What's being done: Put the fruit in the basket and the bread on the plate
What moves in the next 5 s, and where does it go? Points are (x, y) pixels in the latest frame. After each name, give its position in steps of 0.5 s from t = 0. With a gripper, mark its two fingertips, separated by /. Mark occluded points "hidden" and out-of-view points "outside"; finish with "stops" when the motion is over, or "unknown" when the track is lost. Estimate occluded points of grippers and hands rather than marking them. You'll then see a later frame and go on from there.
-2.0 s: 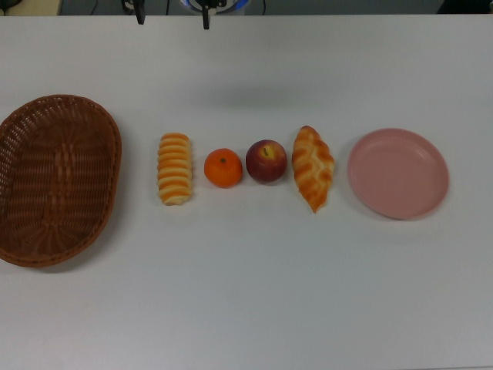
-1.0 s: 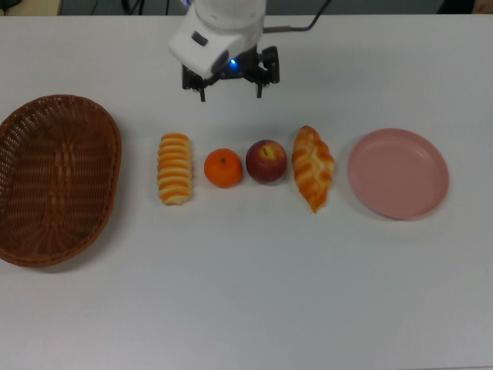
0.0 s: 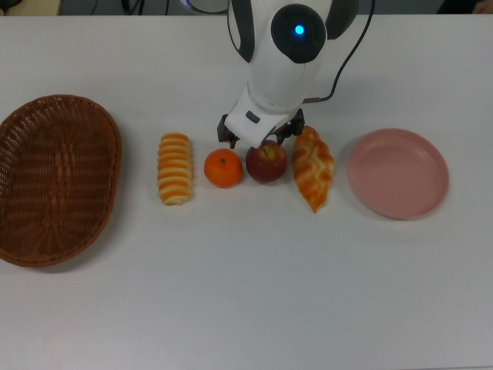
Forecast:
red apple: (267, 161) (262, 164) (262, 163) (265, 163) (191, 129) (79, 147) (39, 163) (45, 173) stops
gripper: (234, 145)/(278, 141) (240, 153)/(282, 149) (243, 153)/(285, 150) (244, 157)/(281, 155) (176, 121)/(221, 129) (8, 117)/(52, 130) (22, 145)/(64, 156) (53, 136)/(103, 146) (140, 147)/(187, 149) (153, 165)/(197, 166) (161, 166)/(193, 167)

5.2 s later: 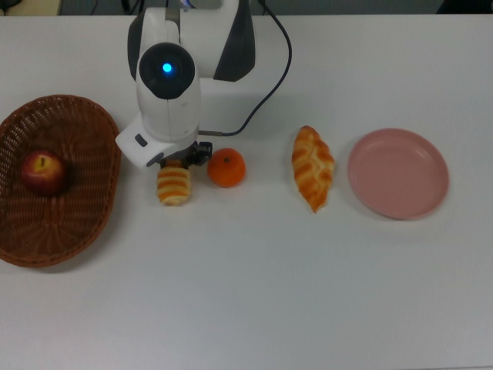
orange: (226, 167) (226, 167) (226, 167) (226, 167) (226, 167) (226, 167) (226, 167) (222, 167) (213, 166) (178, 159) (95, 141)
ridged rectangular bread: (174, 170) (241, 149) (319, 143) (361, 157) (373, 163) (376, 170) stops
gripper: (164, 165)/(186, 167) (195, 144)/(206, 145) (325, 128)/(335, 127) (358, 160)/(364, 159) (361, 159)/(384, 153) (324, 154)/(370, 149) (234, 149)/(280, 156) (208, 159)/(250, 167) (191, 157)/(225, 165) (181, 151)/(218, 161) (66, 127)/(104, 141)

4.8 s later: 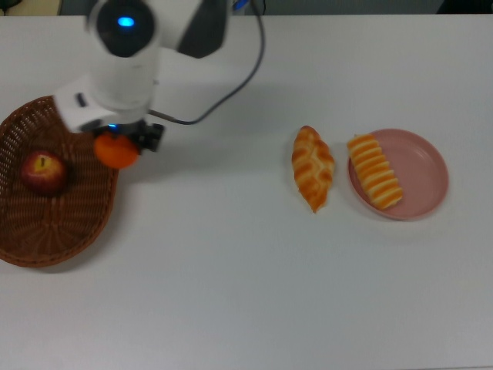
orange: (117, 147) (54, 129) (69, 135) (76, 135) stops
pointed braided bread: (313, 168) (313, 168) (313, 168) (313, 168) (313, 168) (313, 168) (314, 164) (326, 155) (376, 142) (414, 152) (406, 160)
gripper: (106, 138)/(144, 151) (41, 117)/(78, 131) (59, 130)/(106, 145) (191, 150)/(238, 151) (273, 145)/(315, 143) (289, 151)/(327, 149) (302, 150)/(319, 149) (313, 137)/(320, 137) (370, 115)/(377, 114) (411, 136)/(415, 134) (396, 136)/(423, 129)

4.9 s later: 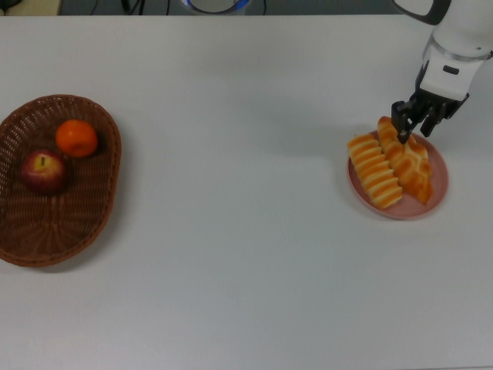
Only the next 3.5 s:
gripper: (404, 139)/(425, 133) (338, 92)/(386, 89) (253, 3)/(309, 11) outside/(239, 6) (160, 52)/(217, 58) (153, 54)/(211, 60) (148, 48)/(206, 54) (147, 38)/(203, 49)

